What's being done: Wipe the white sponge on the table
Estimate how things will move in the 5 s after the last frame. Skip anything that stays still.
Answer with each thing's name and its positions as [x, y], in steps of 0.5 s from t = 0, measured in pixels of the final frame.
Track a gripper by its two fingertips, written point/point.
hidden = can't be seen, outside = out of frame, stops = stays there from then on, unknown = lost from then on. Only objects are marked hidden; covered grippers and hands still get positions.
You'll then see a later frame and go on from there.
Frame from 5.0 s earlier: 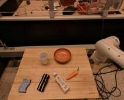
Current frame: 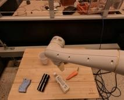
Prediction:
robot's right gripper: [62, 71]/[52, 60] [58, 72]/[48, 61] [56, 72]/[44, 63] [52, 74]/[40, 65] [51, 74]/[38, 67] [49, 75]/[36, 69] [47, 76]/[34, 71] [46, 77]/[33, 73] [44, 79]/[31, 75] [41, 80]/[27, 77] [38, 81]/[25, 78]

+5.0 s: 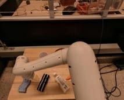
robot's right gripper: [38, 81]/[25, 78] [36, 81]/[23, 80] [34, 81]/[27, 81] [33, 81]/[31, 81] [34, 82]/[33, 82] [35, 83]/[31, 82] [35, 83]/[31, 83] [35, 83]/[33, 83] [34, 83]/[32, 83] [35, 83]/[34, 83] [36, 83]/[33, 83]

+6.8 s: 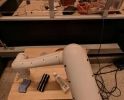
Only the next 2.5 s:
robot's right gripper: [33, 81]/[18, 81] [32, 83]/[17, 85] [31, 85]/[16, 87] [32, 85]/[17, 87] [30, 86]/[21, 87] [30, 85]/[20, 86]

